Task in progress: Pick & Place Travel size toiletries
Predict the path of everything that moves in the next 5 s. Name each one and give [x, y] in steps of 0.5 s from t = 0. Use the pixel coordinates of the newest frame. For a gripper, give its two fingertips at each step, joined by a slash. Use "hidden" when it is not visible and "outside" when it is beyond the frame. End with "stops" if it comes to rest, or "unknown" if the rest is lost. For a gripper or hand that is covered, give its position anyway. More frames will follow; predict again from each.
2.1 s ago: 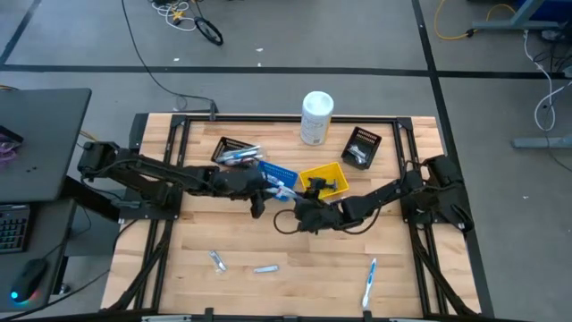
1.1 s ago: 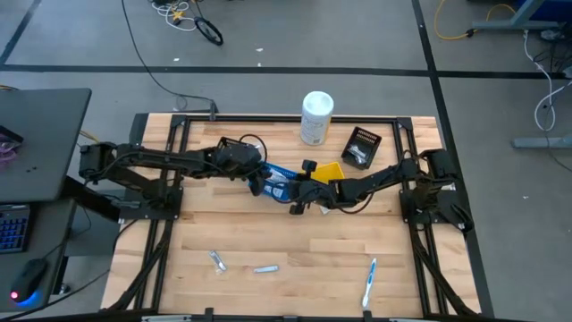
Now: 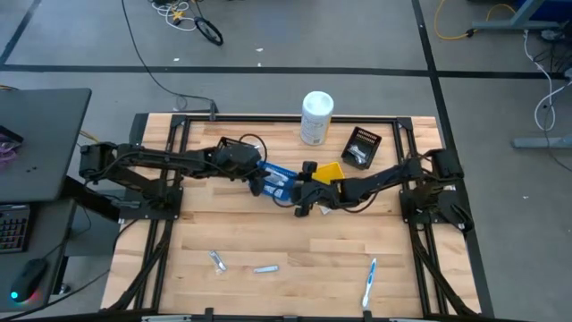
silver nail clipper: [265, 269] [265, 269] [265, 269] [265, 269] [265, 269] [265, 269] [265, 269] [266, 268] [273, 253] [288, 222] [342, 163]
robot's left gripper: [270, 174]/[270, 174] [271, 179]/[271, 179] [269, 178]/[271, 181] [277, 176]/[278, 183] [279, 203]/[278, 210] [270, 227]/[270, 234] [269, 221]/[270, 229] [268, 226]/[268, 233] [267, 226]/[267, 233] [266, 224]/[267, 231] [269, 216]/[269, 223]
robot's right gripper: [287, 188]/[289, 177] [309, 189]/[311, 177] [327, 218]/[327, 207] [305, 226]/[304, 215] [291, 238]/[289, 227] [284, 259]/[282, 247] [276, 276]/[274, 264] [275, 272]/[275, 260] [274, 265]/[274, 260] [288, 236]/[288, 232] [352, 165]/[355, 163]

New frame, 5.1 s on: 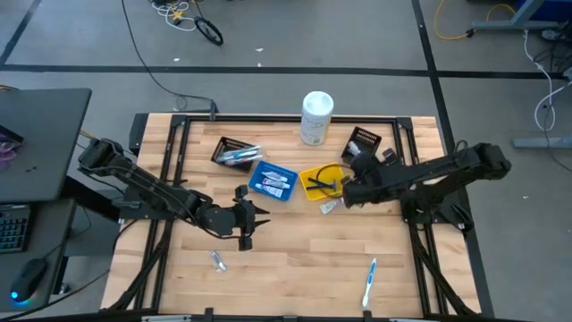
blue and white toothbrush: [369, 283] [369, 283] [369, 283] [369, 283] [369, 283] [369, 283] [369, 281] [369, 279] [369, 277] [350, 259] [325, 226]
robot's left gripper: [269, 213]/[270, 220] [272, 195]/[274, 202] [274, 182]/[276, 188] [274, 177]/[276, 183] [275, 191]/[276, 198] [274, 188]/[275, 194] [274, 188]/[274, 194] [276, 187]/[275, 194] [275, 187]/[275, 194] [278, 186]/[278, 192] [281, 184]/[282, 191]
robot's right gripper: [359, 160]/[362, 158] [362, 156]/[365, 154] [360, 153]/[368, 149] [345, 151]/[353, 147] [328, 164]/[333, 159] [363, 247]/[369, 244] [372, 270]/[381, 271] [370, 280]/[378, 281] [368, 269]/[375, 270] [349, 255]/[351, 255] [322, 187]/[324, 186]

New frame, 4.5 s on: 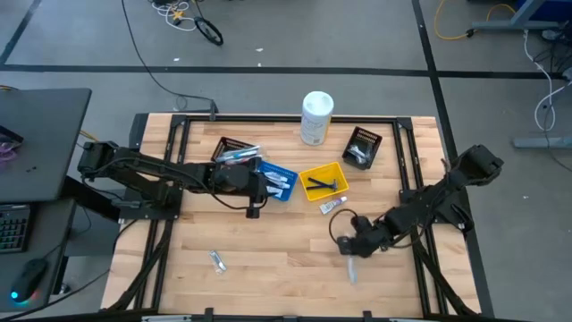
blue and white toothbrush: [350, 259] [325, 226] [300, 194] [282, 179] [276, 177] [275, 177] [253, 168] [243, 152] stops
robot's left gripper: [278, 186]/[278, 192] [281, 184]/[282, 191] [282, 184]/[283, 192] [282, 180]/[284, 189] [278, 177]/[280, 184] [277, 178]/[278, 180] [255, 159]/[256, 161] [236, 149]/[236, 150] [237, 146]/[239, 152] [240, 145]/[243, 153] [253, 149]/[256, 156]
robot's right gripper: [349, 255]/[351, 255] [322, 187]/[324, 186] [295, 176]/[296, 175] [279, 181]/[279, 179] [274, 180]/[275, 178] [275, 179]/[276, 175] [280, 187]/[283, 181] [281, 187]/[283, 181] [280, 189]/[283, 183] [280, 188]/[283, 182] [285, 199]/[287, 191]

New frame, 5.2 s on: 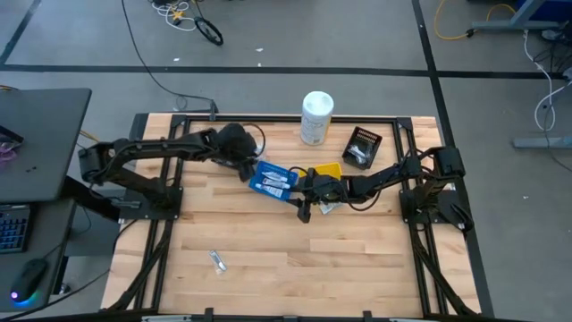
robot's left gripper: [257, 156]/[259, 163] [267, 176]/[267, 184] [275, 185]/[274, 194] [275, 193]/[274, 201] [260, 214]/[259, 222] [229, 258]/[225, 266] [222, 264]/[218, 272] [226, 259]/[223, 267] [227, 258]/[224, 267] [229, 260]/[226, 268] [234, 264]/[230, 273]
robot's right gripper: [285, 200]/[288, 191] [285, 200]/[288, 190] [285, 200]/[288, 190] [285, 200]/[288, 190] [288, 216]/[289, 205] [288, 230]/[289, 219] [293, 245]/[294, 233] [297, 253]/[298, 241] [320, 232]/[321, 220] [342, 214]/[345, 203] [341, 205]/[344, 195]

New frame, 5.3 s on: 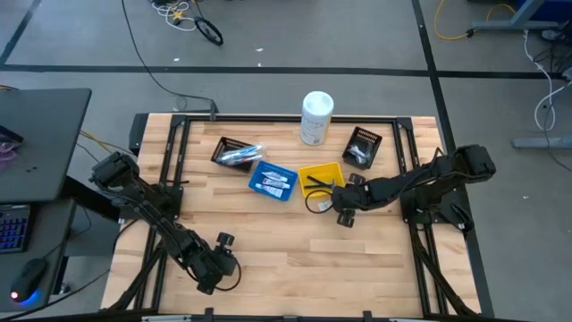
white and purple toothpaste tube: [332, 204] [327, 200] [305, 217] [300, 229] [300, 229] [296, 222] [291, 214] [284, 200] [277, 186] [271, 175] [272, 174]
robot's left gripper: [234, 264]/[230, 273] [235, 266]/[232, 275] [255, 243]/[253, 252] [284, 222]/[282, 231] [290, 229]/[287, 237] [291, 226]/[291, 226] [286, 216]/[286, 216] [273, 185]/[273, 185] [270, 181]/[271, 184] [257, 204]/[256, 213] [225, 240]/[221, 247]
robot's right gripper: [339, 205]/[342, 195] [336, 209]/[337, 205] [314, 226]/[314, 222] [308, 235]/[308, 231] [306, 234]/[306, 230] [305, 233]/[305, 228] [306, 228]/[307, 220] [309, 228]/[309, 221] [308, 226]/[309, 218] [307, 215]/[309, 208] [306, 212]/[309, 206]

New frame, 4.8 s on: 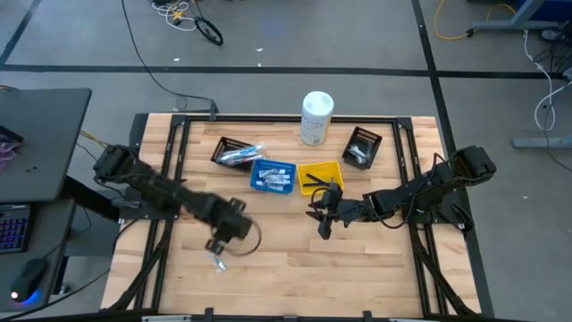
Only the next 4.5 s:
silver nail clipper: [218, 261] hidden hidden hidden hidden hidden [270, 238] [290, 220] stops
robot's left gripper: [237, 228]/[234, 235] [219, 249]/[214, 255] [219, 255]/[214, 261] [219, 254]/[214, 260] [226, 258]/[222, 263] [236, 256]/[234, 259] [267, 234]/[267, 237] [285, 218]/[285, 221] stops
robot's right gripper: [306, 213]/[309, 206] [306, 212]/[309, 206] [306, 210]/[309, 204] [306, 210]/[309, 204] [306, 211]/[309, 205] [306, 211]/[309, 205] [302, 231]/[302, 223] [295, 227]/[295, 218] [292, 225]/[293, 213] [292, 223]/[292, 218]

